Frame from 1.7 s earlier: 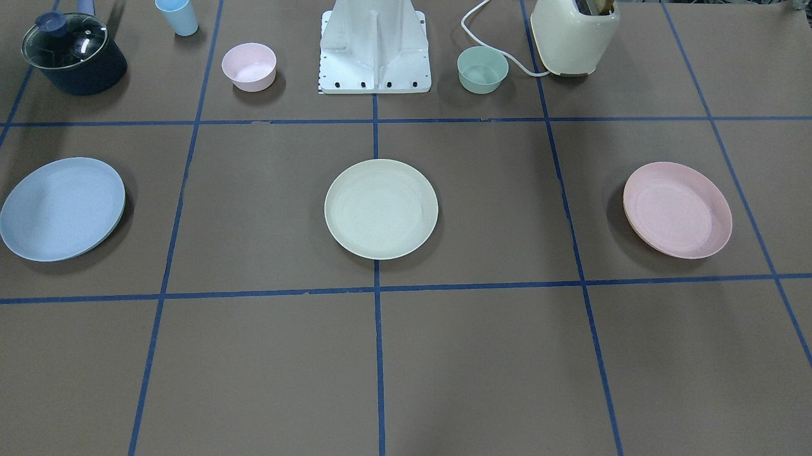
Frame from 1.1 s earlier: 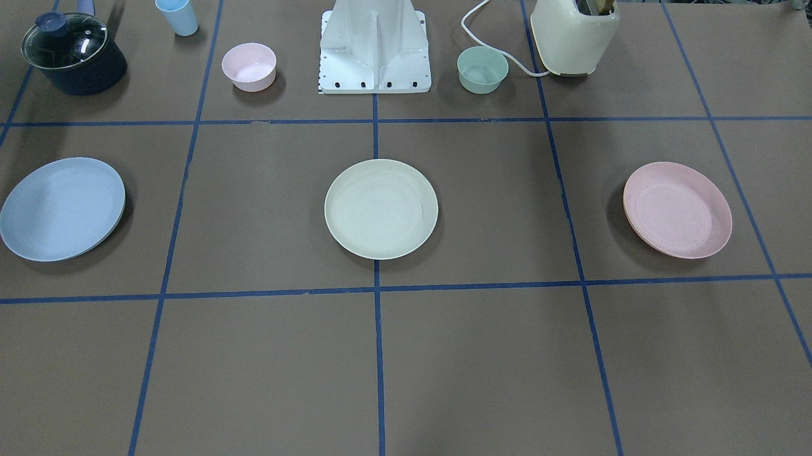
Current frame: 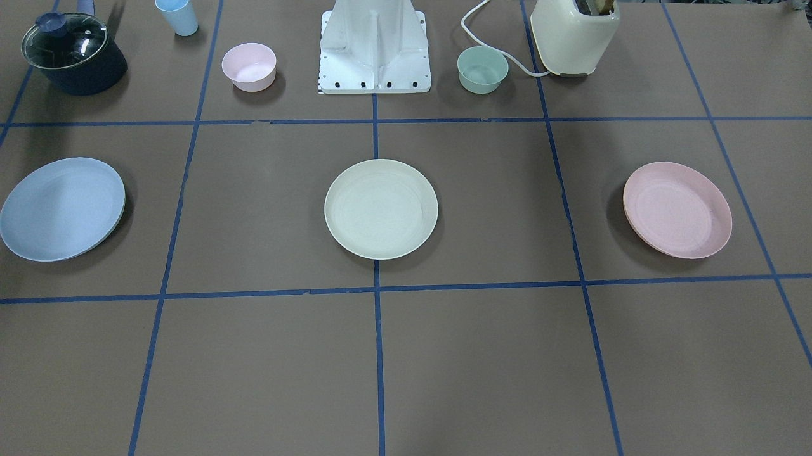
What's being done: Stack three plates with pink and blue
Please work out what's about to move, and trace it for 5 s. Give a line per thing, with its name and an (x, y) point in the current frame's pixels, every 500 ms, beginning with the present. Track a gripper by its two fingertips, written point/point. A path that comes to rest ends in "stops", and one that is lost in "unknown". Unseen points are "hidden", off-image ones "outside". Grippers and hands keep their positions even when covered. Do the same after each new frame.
pink plate: (678, 210) (678, 210) (678, 210) (678, 210) (678, 210) (677, 210) (675, 210) (654, 205) (627, 199) (600, 193) (487, 195)
robot's left gripper: outside outside outside outside/(777, 191) (774, 214)/(738, 203) (747, 214)/(721, 206) (730, 213)/(710, 206) (714, 211)/(710, 209) (695, 210)/(693, 210) (662, 209)/(660, 209) (552, 205)/(550, 204)

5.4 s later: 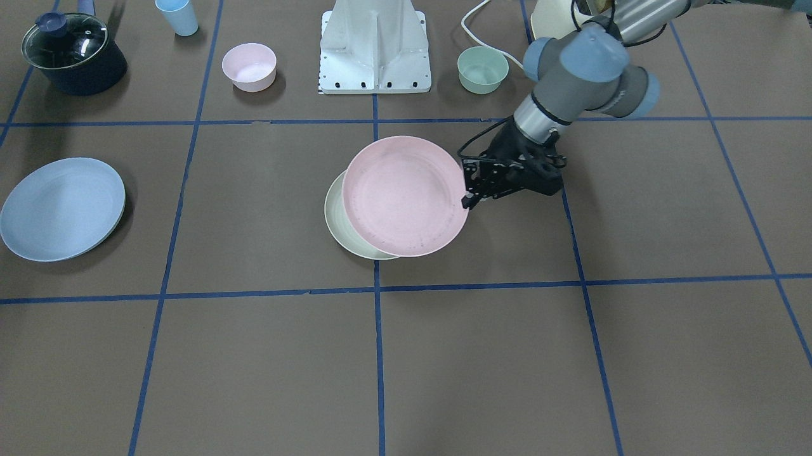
pink plate: (405, 196) (397, 199) (388, 202) (380, 205) stops
robot's left gripper: (467, 206)/(465, 206) (435, 209)/(433, 208) (436, 209)/(434, 209) (438, 211)/(436, 210) (436, 209)/(433, 208) (439, 210)/(430, 208) (468, 192)/(429, 180) (536, 174)/(491, 155) (577, 181)/(529, 161) stops
robot's right gripper: outside outside outside outside outside outside outside outside (4, 186)/outside (18, 197)/outside (24, 207)/(1, 210)

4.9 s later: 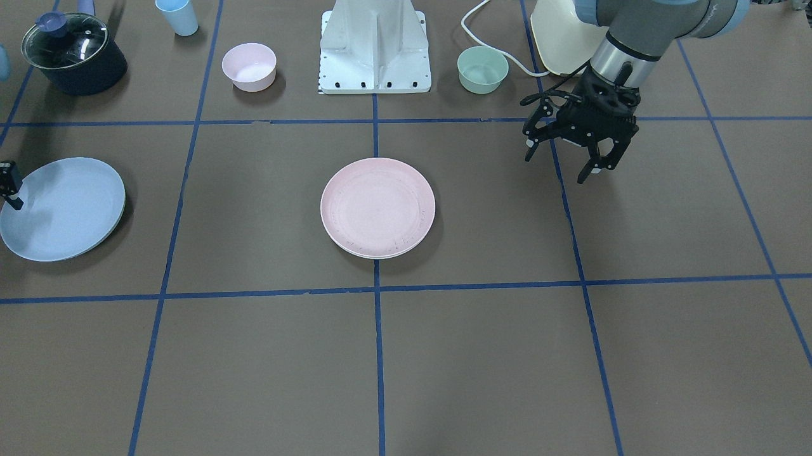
blue plate: (62, 209) (102, 213) (142, 218) (181, 222) (251, 213) (324, 201) (371, 195) (373, 199) (375, 202) stops
robot's left gripper: (577, 180)/(530, 160) (577, 181)/(529, 160) (578, 181)/(530, 161) (577, 181)/(530, 161) (579, 182)/(531, 162) (581, 183)/(532, 163) (581, 183)/(533, 163) (581, 183)/(533, 163) (583, 183)/(535, 164) (595, 184)/(546, 165) (613, 187)/(563, 171)
robot's right gripper: (23, 207)/outside (21, 208)/(14, 209) (47, 204)/(44, 205) (112, 225)/(110, 226) (234, 220)/(232, 221) (310, 194)/(308, 194) (319, 188)/(317, 188) (331, 193)/(316, 194) (316, 202)/(276, 201) (201, 226)/(145, 228) (4, 213)/outside

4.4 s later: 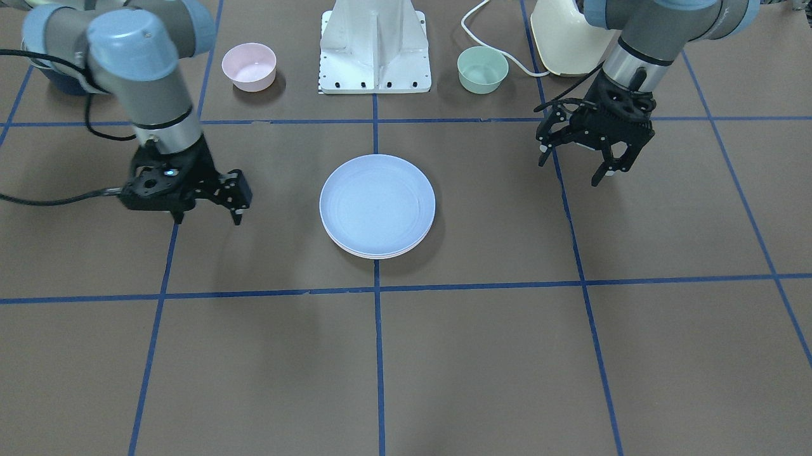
robot's left gripper: (591, 183)/(543, 164) (607, 186)/(558, 169) (636, 189)/(585, 175) (748, 197)/(693, 186) outside outside stops
robot's right gripper: (243, 220)/(191, 219) (51, 222)/outside outside outside stops

